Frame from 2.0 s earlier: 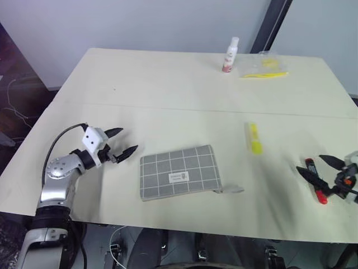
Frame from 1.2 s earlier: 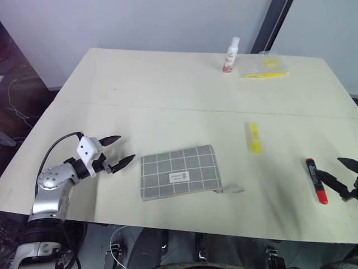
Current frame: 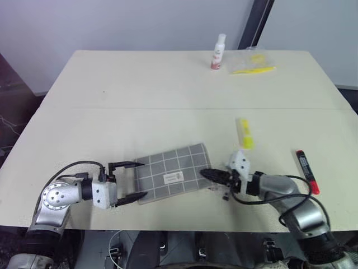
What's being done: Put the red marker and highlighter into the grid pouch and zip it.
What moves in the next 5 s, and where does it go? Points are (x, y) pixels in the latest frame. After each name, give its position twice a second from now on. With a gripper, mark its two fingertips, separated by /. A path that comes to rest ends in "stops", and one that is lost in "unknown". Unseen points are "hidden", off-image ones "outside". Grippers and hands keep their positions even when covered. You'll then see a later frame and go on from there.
gray grid pouch: (175, 173) (175, 173) (175, 173) (174, 168) (174, 154) (177, 142) (178, 140) (192, 140) (190, 136) (188, 129) (189, 127)
left gripper: (145, 164)/(148, 192) (141, 167)/(143, 195) (140, 169)/(139, 191) (156, 175)/(152, 178) (156, 165)/(152, 172) (160, 153)/(154, 162) (163, 152)/(157, 160) (175, 147)/(168, 156) (173, 144)/(167, 152) (172, 137)/(169, 144) (172, 135)/(170, 142)
right gripper: (200, 171)/(201, 174) (195, 174)/(198, 176) (196, 173)/(198, 176) (200, 165)/(199, 171) (216, 141)/(204, 157) (214, 148)/(201, 160) (195, 147)/(191, 151) (169, 162)/(169, 164) (192, 156)/(190, 184) (243, 134)/(227, 142) (249, 137)/(232, 142)

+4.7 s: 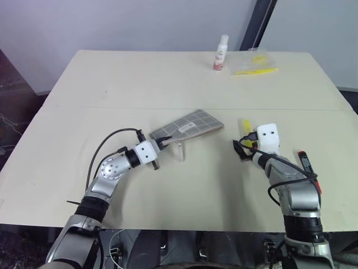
gray grid pouch: (188, 127) (189, 126) (191, 125) (194, 128) (198, 133) (202, 138) (204, 138) (206, 139) (207, 140) (209, 142) (211, 143)
yellow highlighter: (249, 134) (239, 137) (230, 139) (221, 140) (215, 140) (209, 140) hidden hidden hidden hidden hidden
red and black marker: (310, 173) (310, 173) (310, 173) (310, 173) (310, 173) (310, 173) (309, 172) (296, 160) (267, 149) (247, 156) hidden
left gripper: (172, 136)/(169, 143) (172, 134)/(171, 141) (173, 132)/(172, 138) (175, 134)/(173, 140) (178, 137)/(175, 144) (181, 141)/(177, 147) (183, 142)/(178, 148) (185, 143)/(180, 149) (186, 143)/(181, 150) (189, 143)/(183, 151) (192, 142)/(186, 150)
right gripper: (253, 135)/(233, 140) (246, 138)/(231, 144) (239, 140)/(230, 148) (230, 140)/(223, 154) (224, 139)/(216, 160) (217, 137)/(209, 166) (282, 164)/(264, 177) (308, 171)/(293, 175) (278, 157)/(273, 162) (258, 157)/(255, 163) (216, 148)/(214, 152)

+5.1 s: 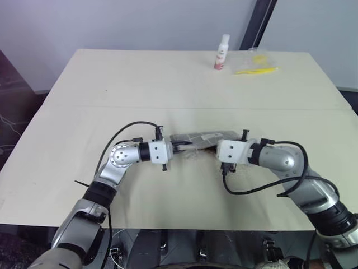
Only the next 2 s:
left gripper: (193, 142)/(187, 150) (194, 144)/(188, 150) (194, 142)/(188, 149) (193, 141)/(187, 149) (175, 129)/(176, 144)
right gripper: (206, 146)/(205, 149) (217, 161)/(208, 174) (209, 155)/(195, 163) (231, 150)/(224, 152) (258, 158)/(249, 170)

